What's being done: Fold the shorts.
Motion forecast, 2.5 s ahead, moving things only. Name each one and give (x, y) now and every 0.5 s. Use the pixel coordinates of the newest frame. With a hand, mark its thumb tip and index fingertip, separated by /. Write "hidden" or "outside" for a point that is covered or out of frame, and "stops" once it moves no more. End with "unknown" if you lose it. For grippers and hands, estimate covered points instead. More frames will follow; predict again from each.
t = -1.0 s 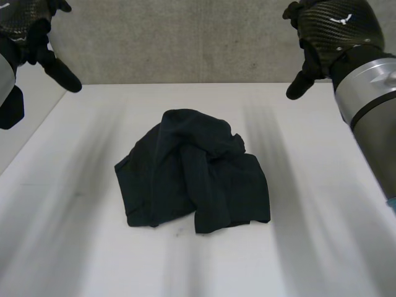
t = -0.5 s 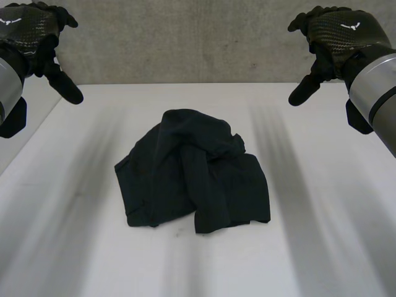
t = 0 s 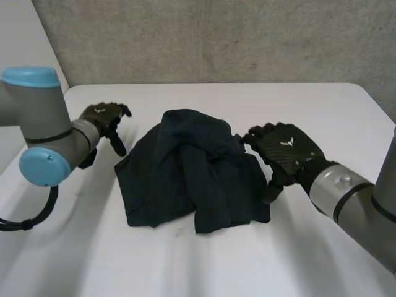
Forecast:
dark green shorts: (191, 174) (192, 174) (136, 130) (133, 125) (166, 146) (199, 168)
left robot hand: (123, 153)/(130, 115) (126, 173)/(136, 157) outside outside outside (144, 192)/(155, 179)
right robot hand: (265, 200)/(242, 141) (273, 205)/(251, 148) (276, 204)/(255, 147) (281, 193)/(264, 143) (288, 175)/(276, 137) (294, 158)/(288, 132)

